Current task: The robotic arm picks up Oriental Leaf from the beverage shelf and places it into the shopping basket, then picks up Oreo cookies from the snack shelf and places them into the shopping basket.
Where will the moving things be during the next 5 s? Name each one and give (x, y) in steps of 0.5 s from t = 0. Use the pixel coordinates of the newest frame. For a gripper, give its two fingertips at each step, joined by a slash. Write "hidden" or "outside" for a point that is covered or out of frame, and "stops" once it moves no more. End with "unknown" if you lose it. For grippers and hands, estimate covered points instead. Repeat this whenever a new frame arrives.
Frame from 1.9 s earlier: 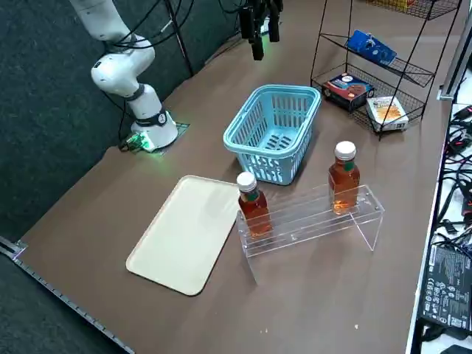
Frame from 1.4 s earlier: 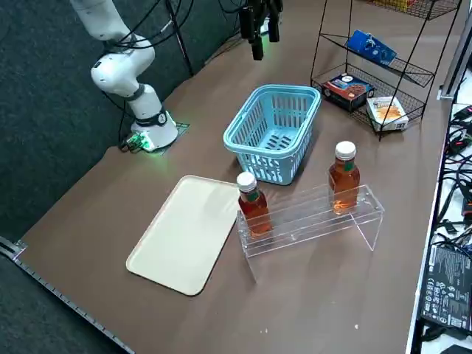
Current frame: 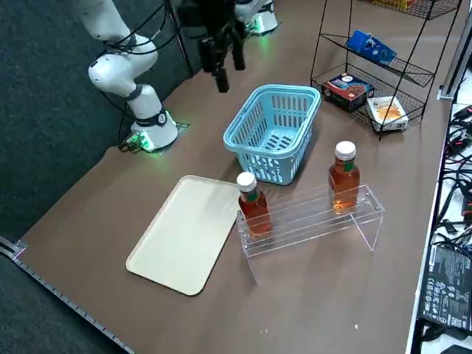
gripper: (224, 90)/(241, 69) (213, 117)/(225, 94) (221, 157)/(228, 129) (231, 164)/(234, 137) (238, 178)/(240, 150) (241, 192)/(242, 163) (242, 202)/(243, 174) (248, 208)/(248, 179) stops

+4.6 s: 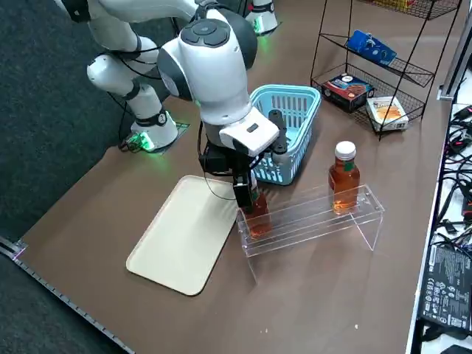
amber tea bottle with white cap: (254, 206) (254, 206) (254, 205) (252, 201) (245, 178) (249, 137) (253, 96) (258, 87) (263, 94) (266, 108) (269, 126)
gripper: (248, 209)/(248, 181) (248, 208)/(248, 185) (248, 204)/(248, 187) (246, 197)/(246, 180) (238, 171)/(238, 154) (236, 138)/(237, 122) (245, 86)/(250, 72) (253, 63)/(261, 52) (258, 79)/(267, 69) (261, 108)/(269, 97) (267, 125)/(275, 115)

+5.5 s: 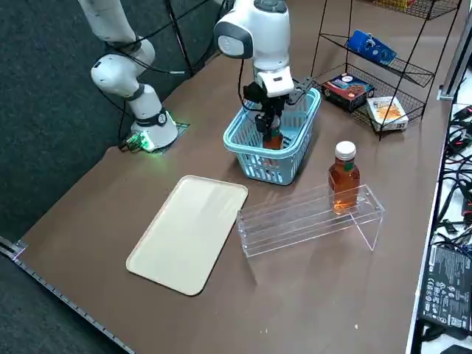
gripper: (268, 141)/(276, 130) (264, 137)/(278, 121) (260, 106)/(276, 90) (256, 81)/(273, 64) (262, 69)/(277, 53) (279, 52)/(287, 35) (294, 47)/(293, 30) (311, 39)/(302, 23) (325, 36)/(309, 22) (332, 35)/(313, 21) (336, 37)/(316, 24)

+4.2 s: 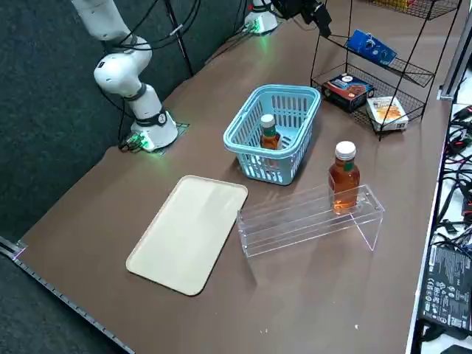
gripper: (327, 36)/(310, 23) (333, 34)/(314, 20) (339, 39)/(318, 27) (344, 46)/(323, 36) (344, 45)/(325, 35) (344, 46)/(326, 36) (345, 48)/(327, 37) (353, 48)/(335, 37) (360, 46)/(341, 35) (364, 42)/(346, 31) (367, 43)/(348, 32)

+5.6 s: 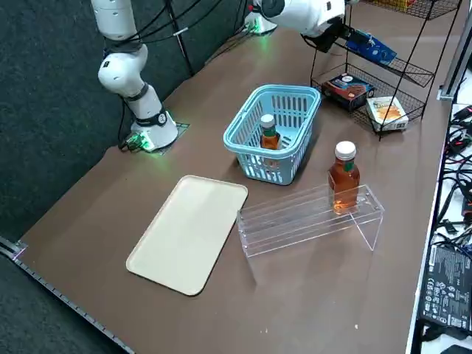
blue Oreo cookie box: (371, 48) (371, 48) (371, 48) (371, 48) (371, 48) (371, 48) (372, 48) (372, 48) (373, 47) (378, 40) (380, 34)
gripper: (367, 41)/(348, 31) (368, 44)/(349, 34) (372, 47)/(353, 37) (376, 48)/(357, 38) (378, 48)/(359, 38) (378, 48)/(359, 38) (378, 47)/(363, 39) (377, 46)/(364, 39) (377, 46)/(365, 39) (381, 39)/(368, 33) (383, 30)/(370, 24)

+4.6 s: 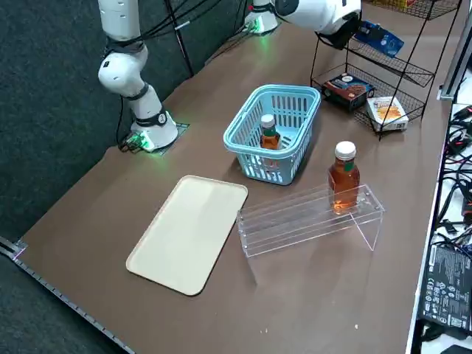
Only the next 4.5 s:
blue Oreo cookie box: (378, 39) (380, 33) (379, 29) (364, 27) (348, 26) (331, 34) (308, 41) (293, 43) (279, 44) (266, 46)
gripper: (381, 37)/(369, 31) (383, 29)/(370, 24) (383, 24)/(370, 19) (370, 19)/(357, 14) (347, 22)/(335, 17) (330, 30)/(318, 25) (309, 39)/(295, 33) (287, 46)/(274, 37) (277, 44)/(268, 33) (266, 39)/(262, 27)

